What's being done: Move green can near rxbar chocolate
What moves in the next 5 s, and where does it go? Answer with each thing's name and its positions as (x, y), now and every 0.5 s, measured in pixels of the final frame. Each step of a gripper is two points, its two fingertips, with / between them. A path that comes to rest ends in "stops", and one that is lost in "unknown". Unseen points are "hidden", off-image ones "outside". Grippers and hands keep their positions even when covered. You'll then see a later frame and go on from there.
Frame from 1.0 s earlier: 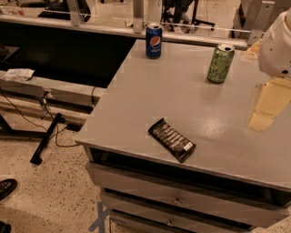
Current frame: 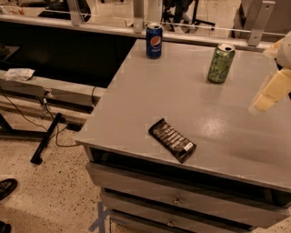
green soda can: (221, 63) (221, 63) (221, 63) (221, 63) (221, 63) (217, 61) (214, 61) (210, 66) (201, 81) (193, 95) (189, 101)
robot gripper: (253, 111)/(265, 53) (242, 91)/(265, 49) (225, 77)/(252, 44) (215, 70)/(239, 44) (210, 65)/(225, 48) (208, 60)/(217, 47) (207, 59)/(213, 48) (203, 65)/(210, 52) (194, 80)/(202, 66) (185, 95)/(193, 80) (181, 103)/(189, 85)

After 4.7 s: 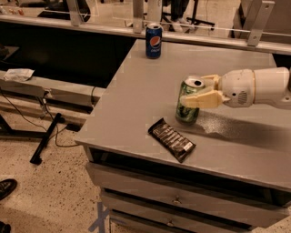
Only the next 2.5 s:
robot gripper: (182, 101)/(190, 85) (181, 104)/(189, 85) (179, 108)/(188, 86) (187, 129)/(192, 85) (204, 121)/(206, 80) (220, 110)/(218, 74)

